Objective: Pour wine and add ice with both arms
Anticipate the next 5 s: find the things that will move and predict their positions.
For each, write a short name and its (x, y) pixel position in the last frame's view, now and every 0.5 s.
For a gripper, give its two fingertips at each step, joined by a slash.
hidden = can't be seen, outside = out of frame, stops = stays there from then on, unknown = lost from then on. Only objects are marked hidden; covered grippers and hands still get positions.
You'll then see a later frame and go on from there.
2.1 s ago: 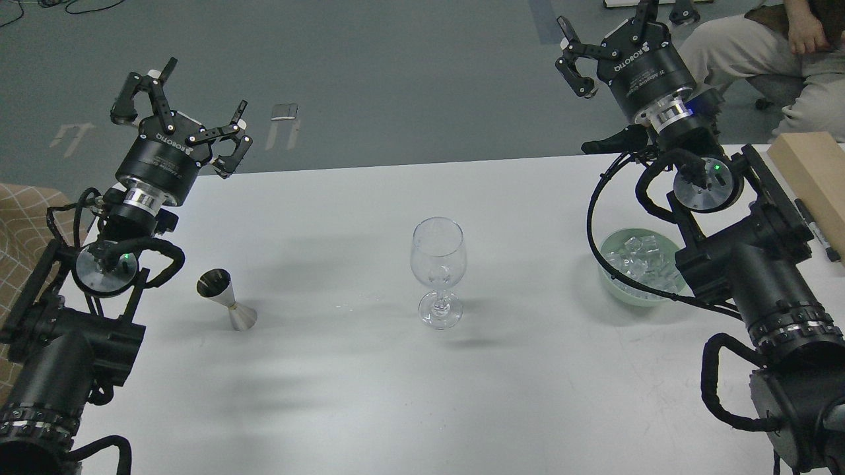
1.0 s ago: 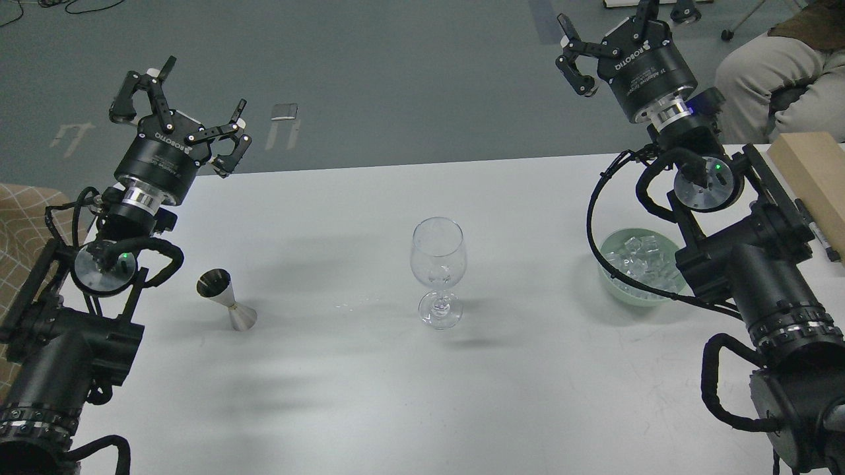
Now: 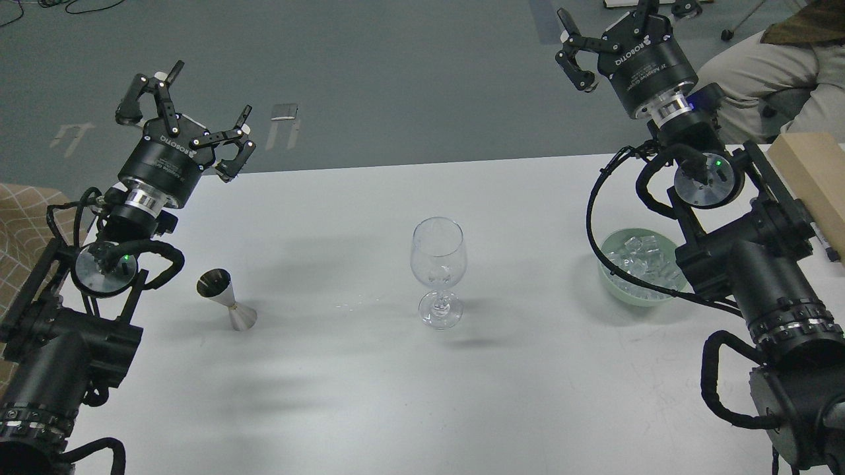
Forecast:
robot's left gripper: (179, 64)/(243, 105) (179, 64)/(243, 104) (181, 66)/(244, 108) (134, 51)/(201, 96) (85, 64)/(169, 112) (35, 123)/(127, 165) (55, 195)/(138, 231) (67, 255)/(144, 285) (143, 307)/(208, 337) (155, 329)/(220, 346) (178, 326)/(243, 338)
robot's right gripper: outside/(564, 9) outside/(563, 10) outside/(563, 9) outside/(564, 9) outside/(564, 12) outside/(564, 19) outside/(564, 22) outside/(564, 26) stops

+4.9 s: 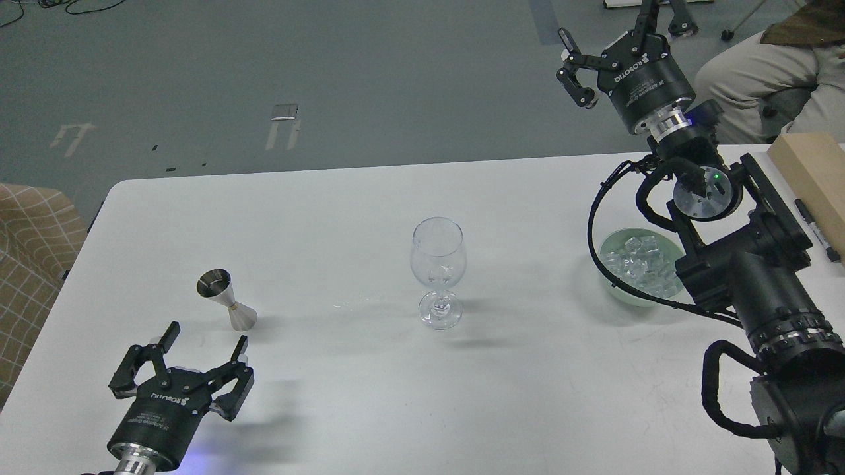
robot's left gripper: (174, 327)/(238, 339) (200, 325)/(261, 334) (208, 309)/(267, 317) (201, 308)/(259, 314) (199, 302)/(256, 306) (202, 296)/(258, 299) (204, 290)/(254, 293) (202, 279)/(245, 281) (205, 279)/(243, 280) (212, 280)/(243, 282) (216, 280)/(240, 282)

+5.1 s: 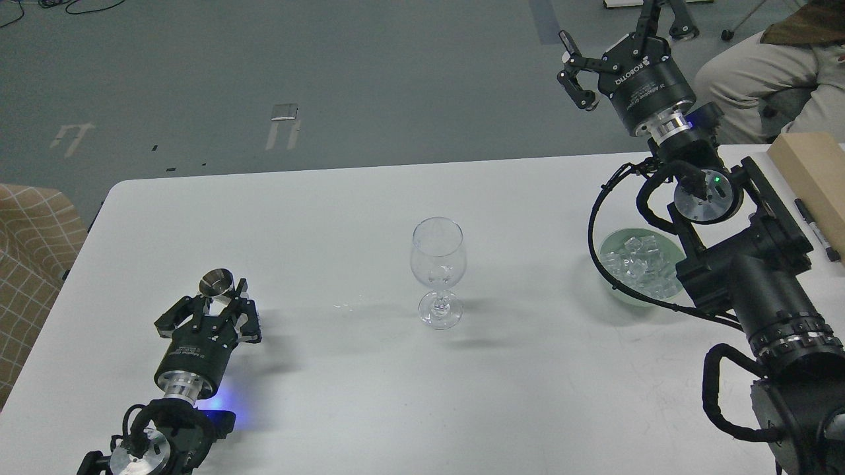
steel jigger: (227, 298) (224, 281) (224, 269) (226, 256) (228, 243) (241, 230) (259, 216) (277, 202) (290, 198) (300, 194) (311, 187)
robot's left gripper: (217, 280)/(239, 281) (222, 275)/(233, 276) (225, 266)/(232, 266) (227, 250)/(234, 251) (233, 237)/(240, 238) (239, 220)/(246, 222) (254, 204)/(261, 207) (284, 195)/(290, 198) (297, 187)/(304, 191) (312, 181)/(318, 186) (327, 174)/(333, 179)

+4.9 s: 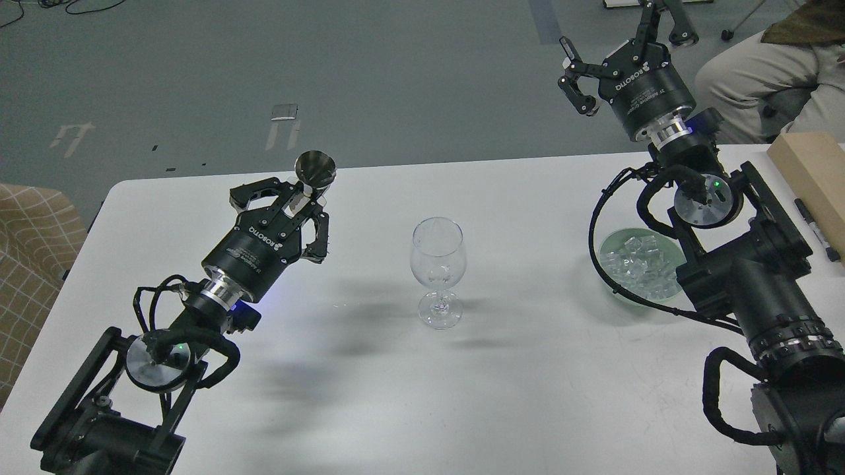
steel jigger: (304, 187) (333, 185) (342, 184) (348, 183) (354, 182) (359, 180) (364, 178) (373, 174) (379, 170) (382, 173) (388, 178)
robot's left gripper: (316, 174)/(322, 178) (346, 171)/(353, 176) (362, 170)/(368, 176) (372, 171)/(377, 177) (367, 166)/(372, 172) (374, 166)/(380, 173) (377, 162)/(383, 168) (392, 156)/(397, 163) (393, 154)/(398, 161) (393, 155)/(398, 162) (403, 163)/(408, 170)

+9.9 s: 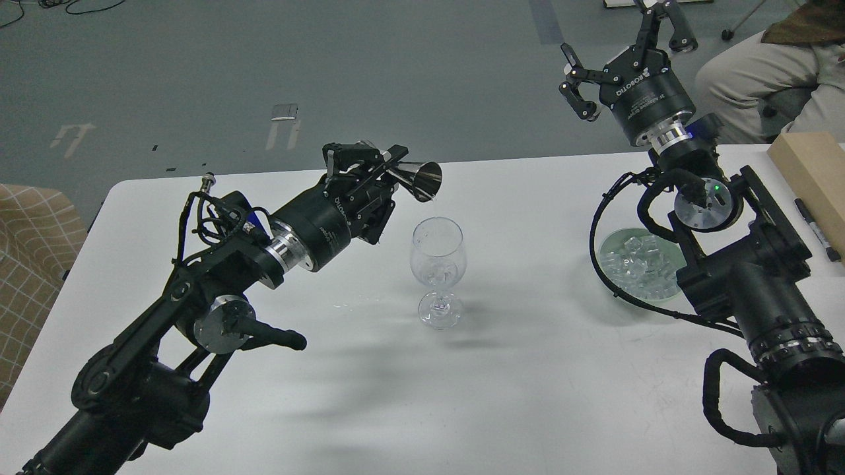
steel jigger: (400, 172) (403, 166) (404, 160) (404, 155) (404, 150) (393, 150) (382, 149) (349, 150) (301, 157) (254, 164) (231, 186)
robot's left gripper: (404, 154)/(405, 159) (406, 147)/(407, 152) (405, 141)/(406, 146) (407, 136)/(408, 140) (410, 132)/(411, 136) (408, 129)/(408, 134) (396, 136)/(398, 142) (348, 133)/(352, 139) (294, 137)/(300, 142) (252, 162)/(259, 166) (234, 185)/(242, 188)

